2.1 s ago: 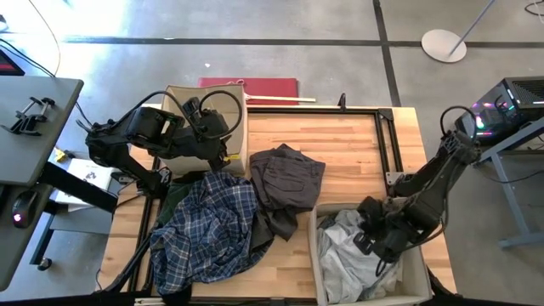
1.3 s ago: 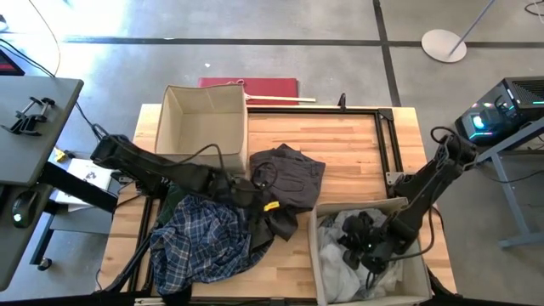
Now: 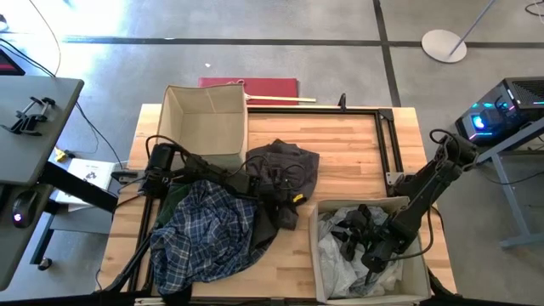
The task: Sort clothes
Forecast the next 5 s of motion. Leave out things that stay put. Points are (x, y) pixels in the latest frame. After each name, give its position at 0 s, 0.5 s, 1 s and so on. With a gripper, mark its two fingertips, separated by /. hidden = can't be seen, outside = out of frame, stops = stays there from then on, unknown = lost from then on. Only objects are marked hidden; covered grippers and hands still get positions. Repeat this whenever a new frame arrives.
dark gray shorts: (280, 187) (282, 189) (269, 138) (230, 107) (205, 117) (208, 134) stops
robot's left gripper: (284, 193)/(284, 197) (293, 177)/(293, 178) (274, 123)/(275, 123) (214, 71)/(214, 71) (194, 95)/(194, 95) (208, 119)/(208, 119) (199, 116)/(206, 124) (209, 113)/(217, 123) (212, 139)/(217, 143) (209, 108)/(213, 112) (209, 159)/(209, 163)

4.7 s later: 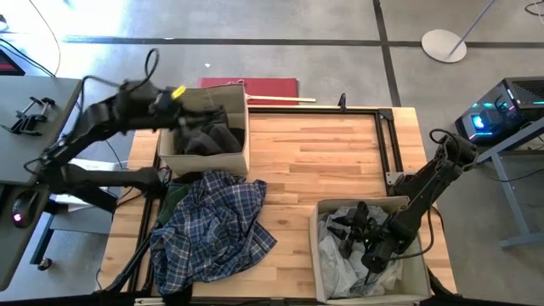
blue plaid shirt: (210, 232) (210, 232) (210, 232) (210, 232) (214, 231) (220, 209) (185, 138) (148, 95) (175, 116) (206, 140) (211, 159)
green garment: (184, 210) (184, 210) (184, 210) (184, 210) (187, 210) hidden (221, 218) stops
black garment: (184, 241) (184, 241) (184, 241) (184, 241) (187, 241) (203, 244) (216, 247) stops
gray fabric bin: (369, 251) (369, 251) (369, 251) (369, 251) (369, 251) (369, 251) (369, 251) (369, 251) (367, 245) (365, 238) (360, 229)
light gray garment: (358, 252) (358, 252) (358, 252) (358, 252) (358, 252) (358, 252) (358, 252) (358, 252) (356, 247) (354, 241) (351, 233)
robot's left gripper: (205, 116)/(207, 121) (219, 190)/(219, 191) (203, 223)/(203, 224) (213, 220)/(219, 234) (218, 225)/(222, 230) (233, 198)/(233, 198) (147, 98)/(148, 99) outside (128, 41)/(128, 41) (197, 78)/(197, 78) (214, 123)/(215, 124)
robot's right gripper: (328, 227)/(332, 220) (327, 227)/(331, 220) (327, 228)/(330, 220) (327, 228)/(330, 220) (326, 228)/(330, 220) (326, 228)/(329, 220) (325, 228)/(329, 221) (325, 229)/(329, 221) (321, 223)/(324, 215) (318, 225)/(319, 216) (314, 215)/(316, 207)

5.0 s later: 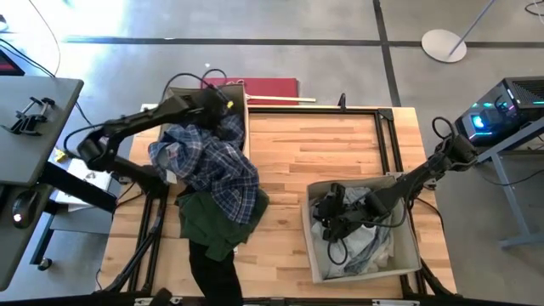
blue plaid shirt: (211, 159) (209, 156) (209, 154) (210, 154) (211, 153) (212, 152) (212, 153) (211, 152) (210, 150) (212, 150) (221, 150)
robot's left gripper: (214, 123)/(215, 124) (211, 96)/(219, 102) (209, 149)/(211, 154) (209, 149)/(211, 150) (219, 128)/(219, 128) (214, 112)/(214, 112) (204, 129)/(204, 129) (198, 132)/(198, 132) (193, 101)/(200, 106) (190, 141)/(197, 145) (212, 140)/(213, 141)

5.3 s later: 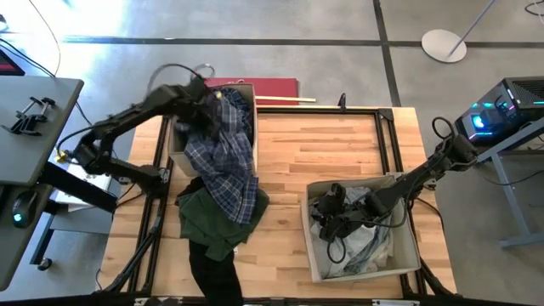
blue plaid shirt: (222, 150) (219, 147) (219, 147) (219, 147) (220, 147) (221, 143) (222, 139) (219, 146) (218, 147) (218, 146) (218, 139)
green garment: (221, 218) (221, 218) (221, 218) (221, 218) (222, 218) (227, 211) (232, 203) (229, 211) stops
robot's left gripper: (208, 128)/(209, 128) (199, 111)/(200, 112) (223, 182)/(223, 182) (222, 201)/(225, 207) (223, 198)/(230, 204) (239, 193)/(239, 194) (221, 165)/(221, 165) (218, 206)/(218, 206) (210, 195)/(216, 204) (222, 191)/(226, 198) (227, 179)/(227, 179)

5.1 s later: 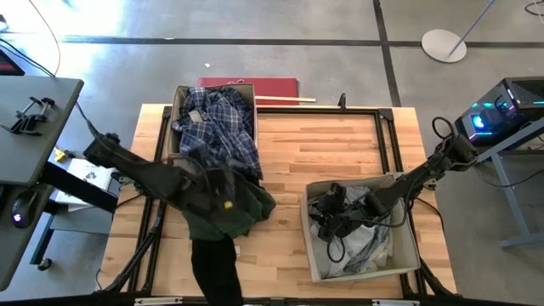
blue plaid shirt: (218, 138) (217, 123) (220, 129) stops
robot's left gripper: (227, 164)/(227, 164) (179, 83)/(179, 83) (221, 125)/(221, 125) (221, 109)/(226, 113) (227, 154)/(228, 159) (210, 186)/(212, 189) (218, 169)/(225, 176) (238, 159)/(239, 160) (232, 182)/(232, 182) (214, 188)/(216, 190) (217, 180)/(223, 185)

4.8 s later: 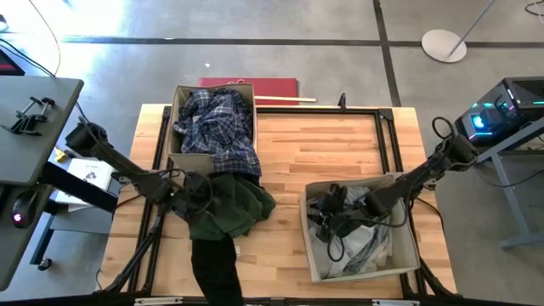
robot's left gripper: (218, 187)/(224, 192) (222, 169)/(229, 174) (226, 154)/(233, 159) (214, 120)/(214, 120) (212, 114)/(212, 114) (219, 129)/(220, 130) (212, 102)/(219, 106) (201, 143)/(206, 148) (232, 211)/(233, 219) (241, 201)/(246, 212) (236, 205)/(237, 207)

